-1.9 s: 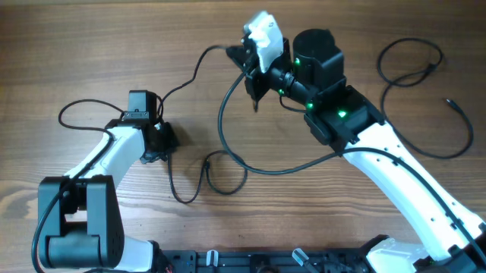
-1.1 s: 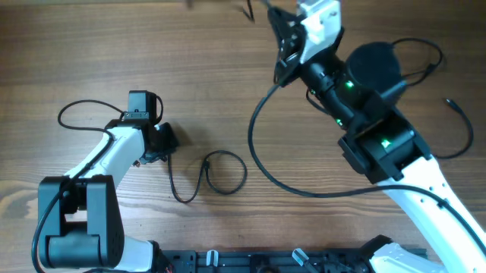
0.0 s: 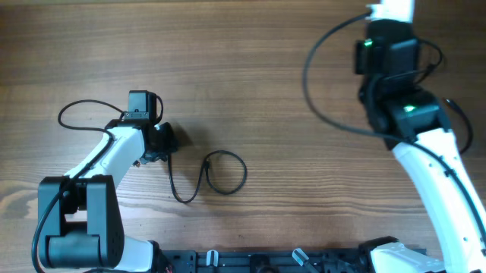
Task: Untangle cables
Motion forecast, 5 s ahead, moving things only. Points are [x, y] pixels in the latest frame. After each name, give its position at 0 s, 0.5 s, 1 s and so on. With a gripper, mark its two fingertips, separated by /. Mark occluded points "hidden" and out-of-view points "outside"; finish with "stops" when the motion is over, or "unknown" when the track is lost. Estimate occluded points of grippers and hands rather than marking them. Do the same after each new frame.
black cable with tied loop: hidden [425, 126] [434, 136] [433, 138] [430, 134] stops
short black USB cable: [200, 174] [200, 174] [200, 174] [200, 174] [200, 174] [206, 163] [218, 136] [223, 120] [223, 124] [223, 127] [224, 128]
robot's left gripper: [164, 150]/[171, 146] [164, 150]/[171, 146] [164, 150]/[171, 146] [164, 150]/[171, 146] [164, 150]/[172, 145] [168, 142]/[169, 142] [185, 114]/[185, 114] [194, 98]/[194, 98] [200, 104]/[200, 104] [202, 109]/[202, 109] [211, 110]/[211, 109]
robot's right gripper: [394, 33]/[394, 33] [442, 62]/[443, 63] [444, 89]/[447, 90] [432, 85]/[449, 91] [400, 75]/[436, 89] [352, 81]/[377, 99] [302, 94]/[329, 104] [244, 107]/[267, 113] [229, 117]/[251, 125] [225, 117]/[225, 117] [217, 116]/[218, 116]

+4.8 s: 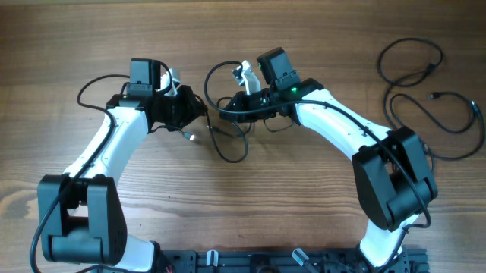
robot's left gripper: [206, 109]/[206, 109] [215, 110]/[215, 110] [216, 109]/[216, 108] [216, 105]/[216, 105] [216, 104]/[216, 103] [197, 117]/[213, 99] [172, 117]/[197, 96] [178, 113]/[190, 104] [186, 117]/[189, 114] [193, 110]/[194, 109] [194, 112]/[197, 110]
robot's right gripper: [221, 115]/[221, 115] [215, 117]/[218, 117] [216, 119]/[220, 119] [214, 122]/[218, 122] [213, 127]/[220, 126] [219, 124]/[228, 122] [218, 123]/[234, 120] [217, 124]/[236, 120] [216, 124]/[237, 120] [210, 125]/[232, 122] [208, 130]/[230, 127]

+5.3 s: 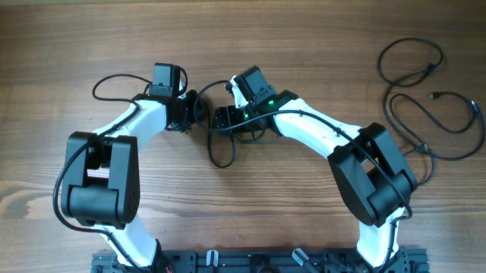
short black USB cable: [222, 131] [222, 131] [223, 131] [224, 131] [225, 131] [222, 133] [221, 134] [221, 133] [224, 120] [236, 88] [273, 77]
robot's left gripper: [202, 113]/[204, 111] [208, 112]/[210, 111] [204, 113]/[214, 107] [213, 111]/[213, 111] [211, 112]/[211, 112] [214, 111]/[214, 111] [217, 111]/[217, 111] [214, 111]/[215, 111] [201, 118]/[218, 102] [192, 108]/[203, 89] [191, 107]/[202, 90]
robot's right gripper: [213, 126]/[237, 123] [211, 127]/[236, 123] [209, 127]/[234, 123] [209, 127]/[234, 123] [211, 127]/[237, 123] [198, 131]/[221, 128] [206, 133]/[209, 132] [212, 132]/[213, 131] [218, 126]/[218, 126] [231, 64]/[231, 64] [292, 37]/[292, 37]

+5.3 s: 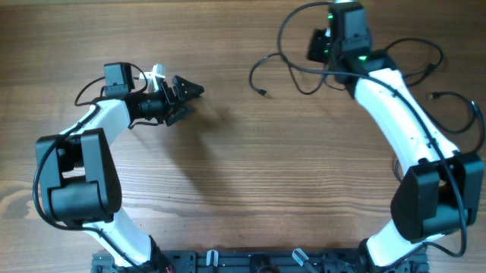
short black USB cable: [298, 74] [348, 74] [380, 77] [380, 81] [380, 85] [380, 89] stops
robot's left gripper: [191, 108]/[203, 90] [195, 109]/[210, 93] [194, 109]/[209, 93] [194, 109]/[209, 93] [194, 109]/[209, 93] [194, 111]/[209, 94] [179, 114]/[199, 96] [151, 105]/[178, 87] stops
robot's right gripper: [325, 40]/[325, 40] [382, 48]/[382, 48] [427, 63]/[427, 63] [415, 55]/[431, 67] [399, 61]/[432, 83] stops

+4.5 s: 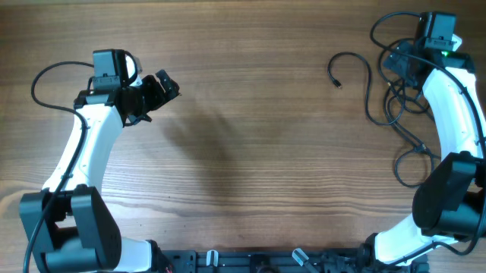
robot's right gripper: [398, 61]/[430, 83] [398, 61]/[430, 83] [393, 44]/[428, 66] [379, 25]/[423, 46] [432, 56]/[480, 79] [445, 128]/[484, 144] [427, 141]/[466, 140] [384, 129]/[416, 133] [373, 132]/[399, 144] [348, 140]/[391, 137] [344, 142]/[388, 136]

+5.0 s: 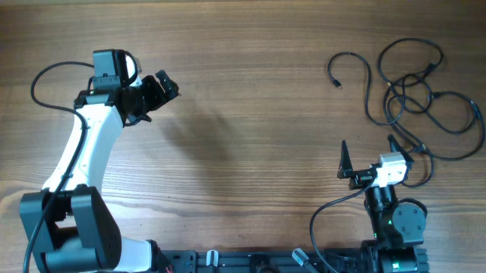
robot's left gripper: [149, 106]/[177, 87] [149, 106]/[177, 87] [149, 106]/[177, 87] [149, 106]/[177, 87] [145, 99]/[173, 81] [139, 108]/[169, 91] [154, 136]/[182, 126] [156, 145]/[183, 137] [155, 152]/[183, 145] [144, 148]/[176, 146] [134, 145]/[171, 145]

